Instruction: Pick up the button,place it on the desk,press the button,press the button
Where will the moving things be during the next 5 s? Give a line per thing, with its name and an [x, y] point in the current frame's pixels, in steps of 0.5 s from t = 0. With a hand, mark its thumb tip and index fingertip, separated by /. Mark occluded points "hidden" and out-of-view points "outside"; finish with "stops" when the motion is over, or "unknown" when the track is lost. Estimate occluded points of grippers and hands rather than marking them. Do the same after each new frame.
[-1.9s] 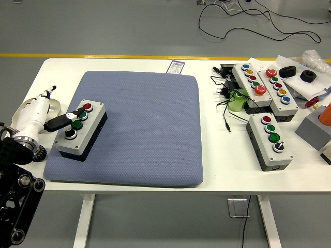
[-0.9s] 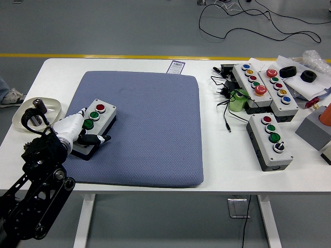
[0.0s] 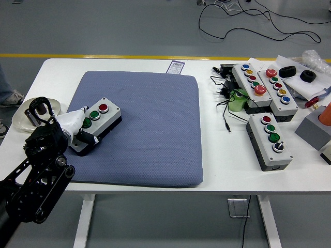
grey push-button box: [94, 127] [92, 125] [97, 120] [113, 116] [125, 127] [131, 137] [129, 138] stops
white and black robot hand: [100, 139]/[87, 108] [96, 137]/[83, 109] [100, 132]/[88, 102] [112, 132]/[112, 99] [121, 142]/[130, 111] [125, 151]/[140, 122] [124, 152]/[137, 122] [129, 151]/[136, 120] [140, 119]/[140, 73] [151, 110]/[143, 91] [148, 119]/[140, 112]

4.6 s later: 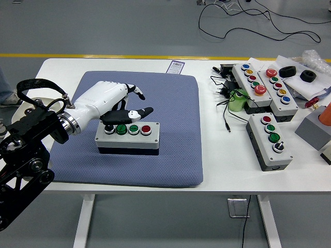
white and black robot hand: [153, 110]/[144, 99] [147, 122]/[139, 115] [143, 131]/[136, 128] [145, 131]/[138, 127] [156, 131]/[147, 127] [154, 136]/[146, 130] [152, 123]/[144, 118] [125, 84]/[118, 71] [96, 76]/[98, 79] [79, 77]/[84, 80] [67, 76]/[72, 76]

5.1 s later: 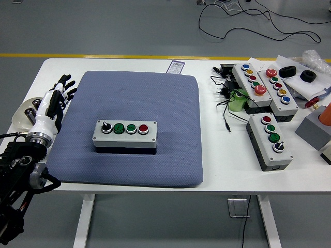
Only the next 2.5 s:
white and black robot hand: [65, 75]/[70, 76] [63, 76]/[68, 77] [62, 77]/[66, 78] [63, 79]/[68, 79] [55, 80]/[61, 81] [55, 82]/[61, 84]

